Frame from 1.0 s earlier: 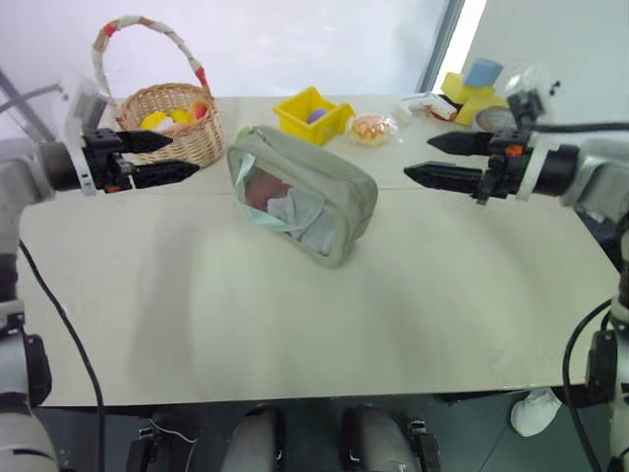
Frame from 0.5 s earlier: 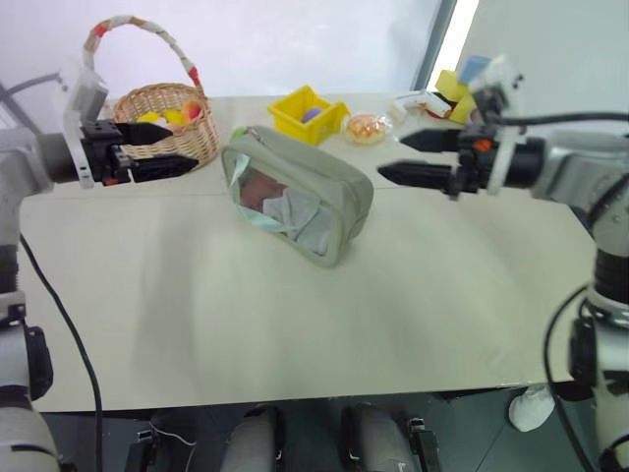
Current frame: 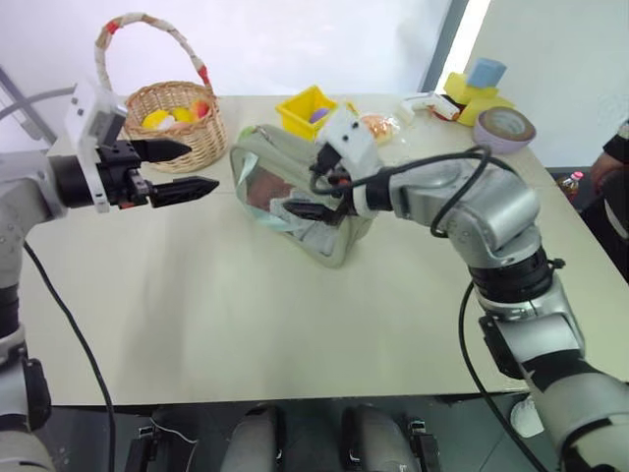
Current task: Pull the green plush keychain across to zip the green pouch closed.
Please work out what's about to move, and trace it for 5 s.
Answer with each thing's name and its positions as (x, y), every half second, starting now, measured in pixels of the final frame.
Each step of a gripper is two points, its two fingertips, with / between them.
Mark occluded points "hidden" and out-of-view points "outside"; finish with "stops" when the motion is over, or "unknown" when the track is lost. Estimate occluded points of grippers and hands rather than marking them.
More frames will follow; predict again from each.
green zippered pouch: (301, 195) (288, 207) (271, 223) (258, 235) (262, 237) (261, 235) stops
green plush keychain: (245, 137) (216, 169) (181, 210) (152, 243) (160, 246) (184, 226) (220, 191) (227, 193) (238, 194) stops
left gripper: (219, 183)/(193, 148) (202, 184)/(174, 151) (179, 179)/(148, 146) (139, 186)/(106, 155) (166, 244)/(141, 214) (189, 232)/(175, 214) (221, 200)/(218, 189) (212, 222)/(195, 194) (195, 237)/(184, 219) (198, 229)/(195, 225) (198, 229)/(195, 225)
right gripper: (282, 205)/(309, 169) (299, 213)/(316, 176) (310, 218)/(320, 177) (326, 225)/(330, 181) (310, 231)/(315, 215) (304, 231)/(309, 220) (301, 228)/(306, 217) (301, 225)/(305, 214) (302, 224)/(307, 212) (290, 222)/(294, 206) (261, 210)/(264, 194)

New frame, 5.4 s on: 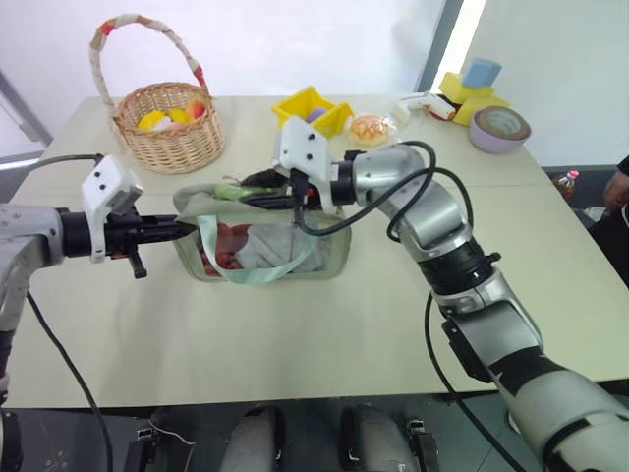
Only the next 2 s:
green plush keychain: (239, 192) (344, 160) (364, 241) (353, 254) (349, 250)
left gripper: (198, 229)/(195, 225) (198, 228)/(195, 224) (201, 227)/(199, 223) (201, 229)/(191, 210) (192, 220)/(167, 186)
right gripper: (238, 200)/(240, 184) (351, 154)/(354, 147) (359, 235)/(361, 229) (376, 220)/(388, 197) (381, 214)/(400, 169)

